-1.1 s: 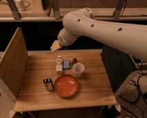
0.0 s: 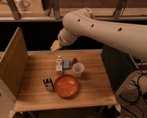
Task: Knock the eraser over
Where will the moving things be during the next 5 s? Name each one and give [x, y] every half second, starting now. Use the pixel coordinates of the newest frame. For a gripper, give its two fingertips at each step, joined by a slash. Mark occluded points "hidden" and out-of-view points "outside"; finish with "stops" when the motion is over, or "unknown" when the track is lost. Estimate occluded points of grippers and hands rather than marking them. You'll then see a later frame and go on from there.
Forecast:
robot's right gripper: [53, 51]/[67, 44] [55, 50]/[66, 44] [59, 48]/[63, 46] [61, 50]/[62, 50] [64, 62]/[65, 61] [65, 62]/[66, 62] [60, 68]/[61, 67] [58, 79]/[59, 78] [56, 78]/[57, 77] [51, 88]/[52, 87] [50, 90]/[50, 89]

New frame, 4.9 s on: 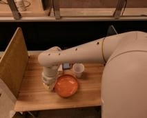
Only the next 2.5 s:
black and white eraser: [49, 84] [49, 84] [49, 84] hidden [48, 80] [49, 78]
robot's right gripper: [49, 90]/[50, 89] [49, 92]/[49, 91] [44, 102]/[45, 101] [48, 98]/[48, 97] [52, 90]/[53, 89] [60, 81]/[61, 80]

